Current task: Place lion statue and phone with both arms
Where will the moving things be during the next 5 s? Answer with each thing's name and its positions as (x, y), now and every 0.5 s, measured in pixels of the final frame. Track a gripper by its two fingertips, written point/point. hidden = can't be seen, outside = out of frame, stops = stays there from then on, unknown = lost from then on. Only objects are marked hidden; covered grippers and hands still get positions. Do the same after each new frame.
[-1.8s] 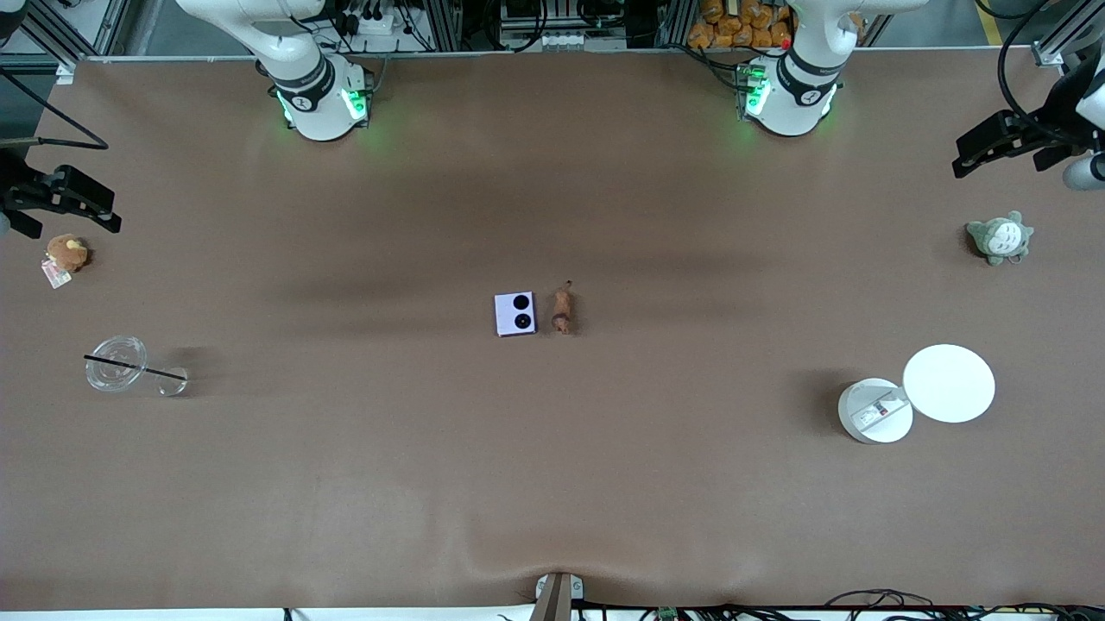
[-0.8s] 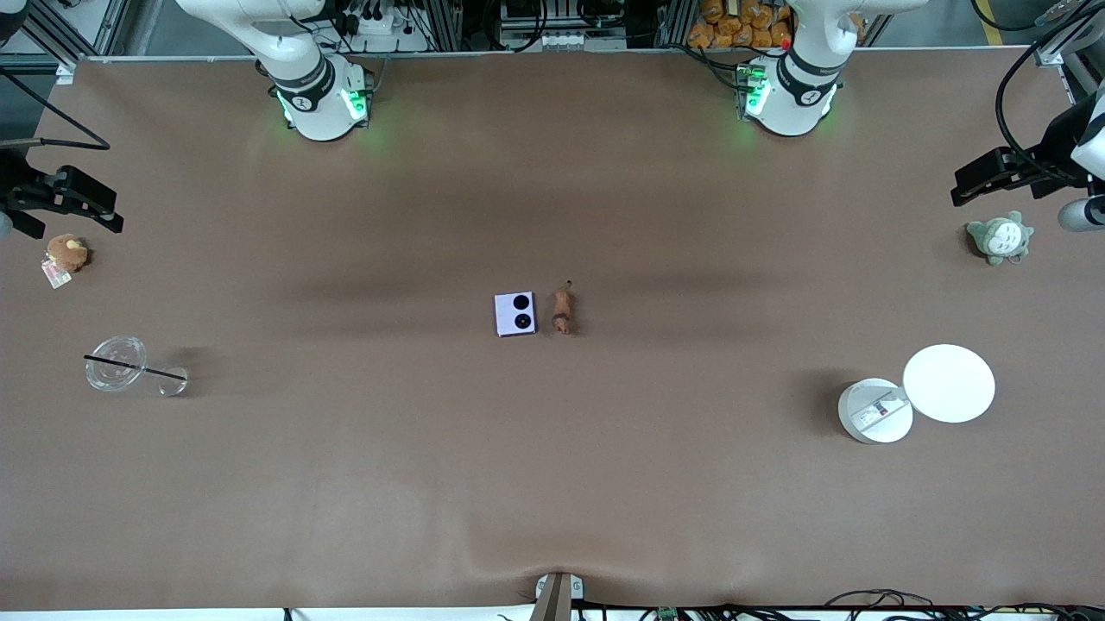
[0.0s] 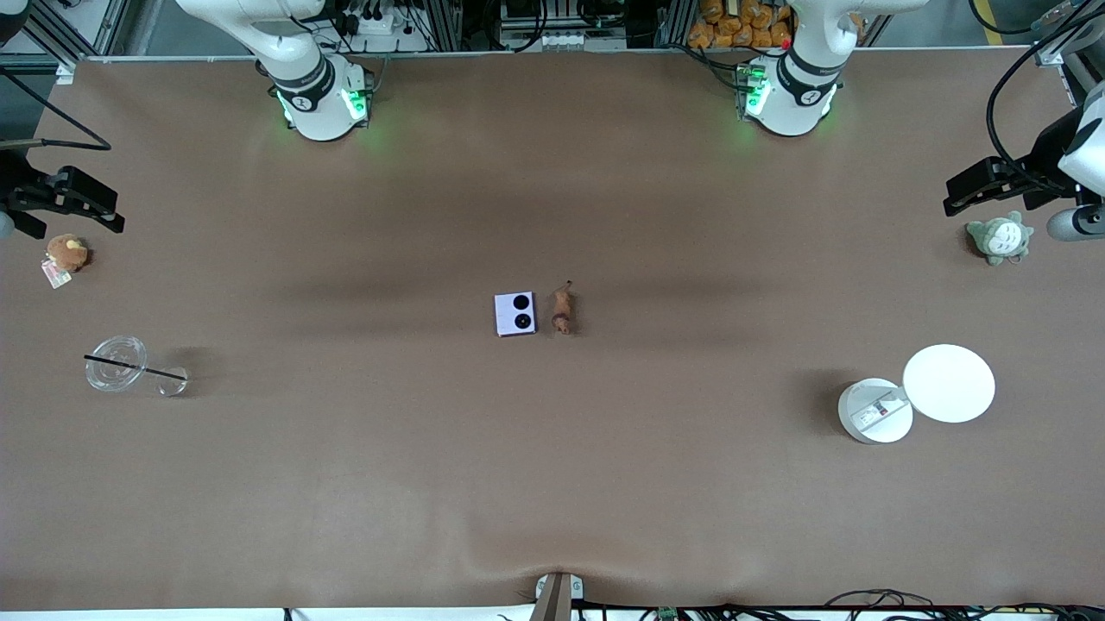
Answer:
robot's left gripper: (951, 211)/(1024, 204) (922, 225)/(994, 221) (774, 269)/(839, 270) (614, 285)/(668, 287) (556, 309)/(604, 306) (539, 322)/(584, 316) (551, 325)/(572, 322) (588, 340)/(606, 339) (688, 383)/(707, 383) (768, 395)/(788, 397) (807, 403)/(827, 407)
robot's right gripper: (48, 233)/(120, 227) (49, 232)/(122, 226) (49, 232)/(121, 226) (52, 220)/(124, 214) (63, 229)/(132, 223) (88, 242)/(152, 236) (131, 239)/(191, 234) (162, 235)/(218, 234) (248, 273)/(302, 270) (363, 327)/(413, 321) (442, 332)/(488, 328)

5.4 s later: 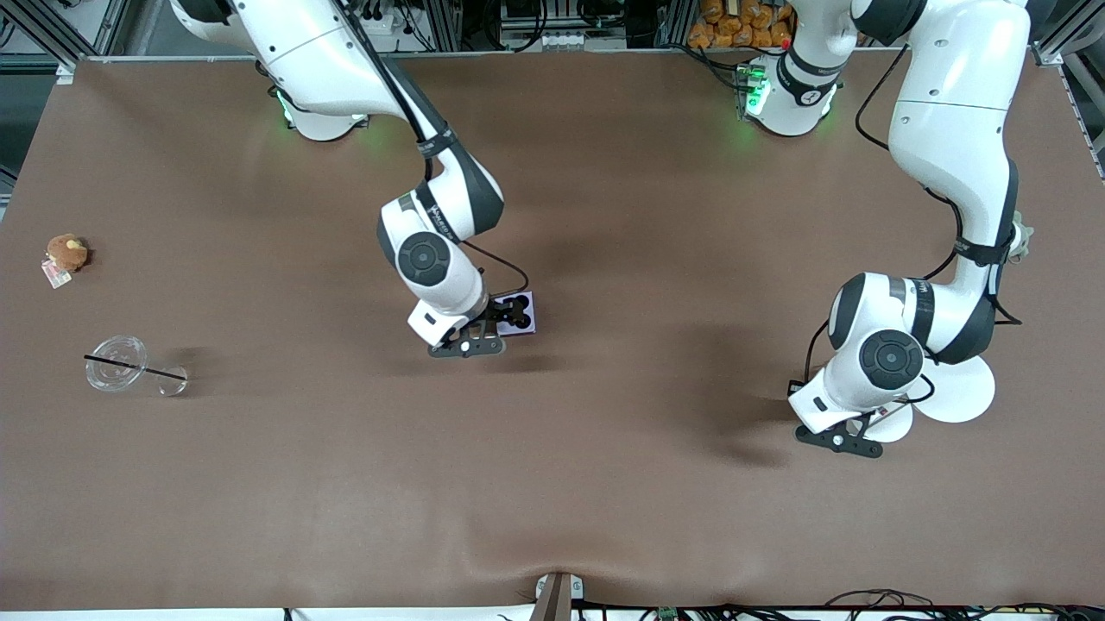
lavender flip phone: (514, 314) (514, 314) (514, 314) (514, 314) (473, 325) (416, 339) (302, 366) (234, 385) (219, 392) (231, 388) (233, 387)
robot's left gripper: (809, 405)/(828, 409) (805, 404)/(835, 409) (799, 404)/(851, 414) (815, 381)/(875, 390) (877, 331)/(950, 337) (910, 260)/(987, 263) (936, 200)/(1017, 201) (951, 180)/(1026, 179) (953, 179)/(1026, 175) (962, 175)/(1035, 169) (934, 183)/(1010, 181)
robot's right gripper: (466, 323)/(510, 320) (481, 315)/(525, 310) (488, 315)/(531, 310) (495, 314)/(536, 310) (482, 320)/(520, 319) (406, 330)/(447, 335) (286, 360)/(326, 368) (221, 383)/(259, 389) (203, 387)/(241, 391) (214, 385)/(251, 389) (215, 383)/(252, 387)

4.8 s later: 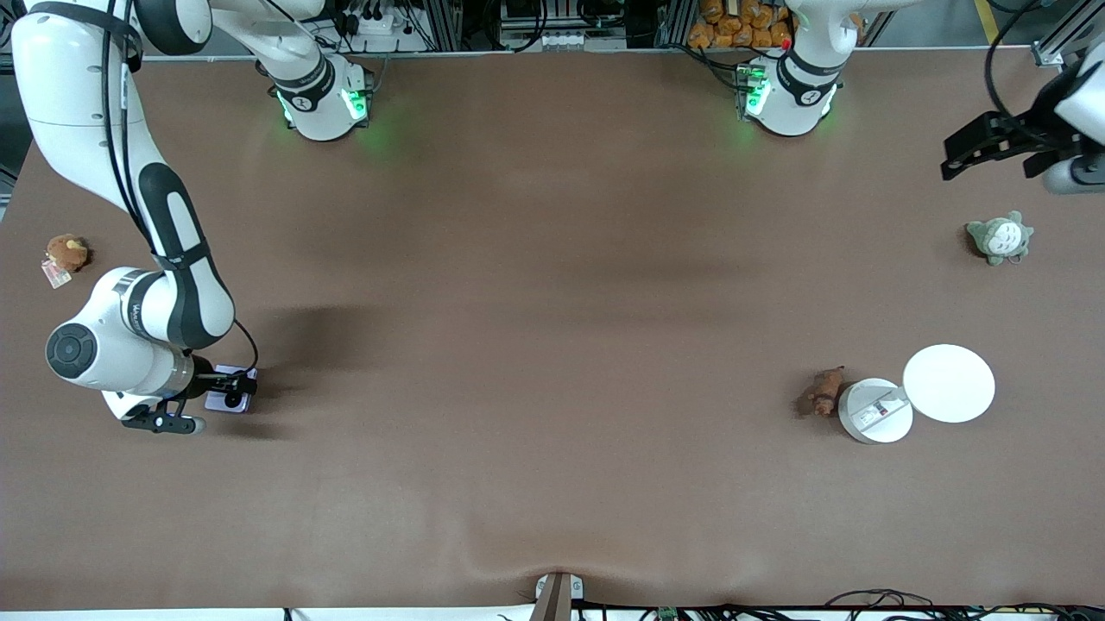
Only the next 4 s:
robot's left gripper: (947, 175)/(1023, 172) (936, 185)/(1012, 183) (932, 191)/(1008, 189) (928, 193)/(1003, 187) (924, 190)/(997, 185) (923, 190)/(997, 186) (925, 191)/(999, 188) stops
robot's right gripper: (214, 384)/(250, 389) (217, 382)/(254, 386) (213, 382)/(255, 387) (193, 390)/(238, 394) (143, 387)/(195, 389) (70, 325)/(134, 328) (24, 259)/(94, 258) (15, 228)/(89, 225) (23, 231)/(96, 227)

